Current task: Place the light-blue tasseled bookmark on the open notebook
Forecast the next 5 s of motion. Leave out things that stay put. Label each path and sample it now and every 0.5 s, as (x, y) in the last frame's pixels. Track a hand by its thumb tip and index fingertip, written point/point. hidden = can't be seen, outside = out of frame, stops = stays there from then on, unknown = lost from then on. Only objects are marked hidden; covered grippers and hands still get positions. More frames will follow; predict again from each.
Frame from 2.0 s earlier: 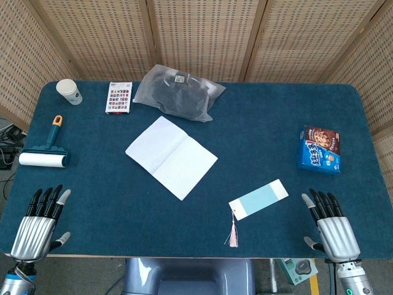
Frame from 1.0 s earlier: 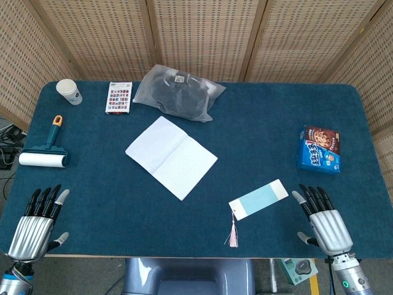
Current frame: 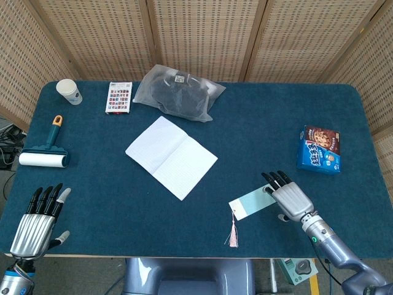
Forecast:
light-blue tasseled bookmark: (257, 202) (257, 202) (257, 202) (257, 202) (257, 202) (257, 202) (257, 202) (253, 202) (246, 192) (226, 184) (208, 175)
right robot hand: (279, 216)/(265, 189) (272, 213)/(258, 187) (269, 211)/(254, 186) (267, 212)/(252, 186) (265, 212)/(249, 187) (263, 212)/(246, 187) (261, 211)/(244, 188) (258, 211)/(241, 189) (251, 201)/(233, 179) (231, 193)/(211, 172) (214, 184)/(193, 164)

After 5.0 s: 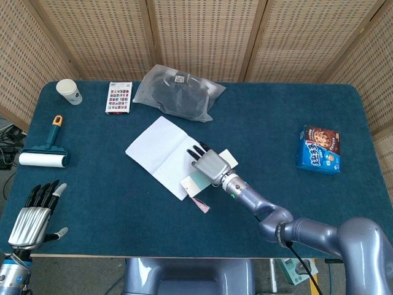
light-blue tasseled bookmark: (208, 175) (196, 171) (188, 165) (184, 162) (181, 162) (181, 162) (179, 162) stops
right robot hand: (214, 184)/(193, 164) (201, 179)/(180, 160) (193, 172)/(172, 154) (189, 169)/(168, 152) (185, 168)/(164, 153) (185, 169)/(163, 154) (184, 168)/(161, 152) (185, 169)/(157, 148) (193, 175)/(170, 158) (202, 177)/(182, 161) (201, 177)/(182, 162)

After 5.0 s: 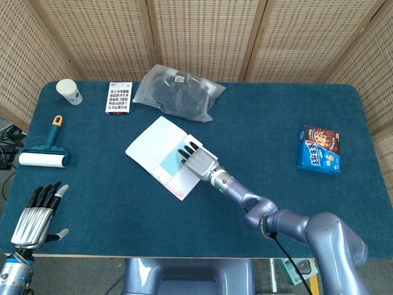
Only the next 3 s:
right robot hand: (201, 177)/(182, 162) (199, 176)/(179, 161) (196, 176)/(177, 162) (195, 176)/(175, 162) (195, 176)/(175, 162) (200, 168)/(175, 148) (244, 181)/(225, 149)

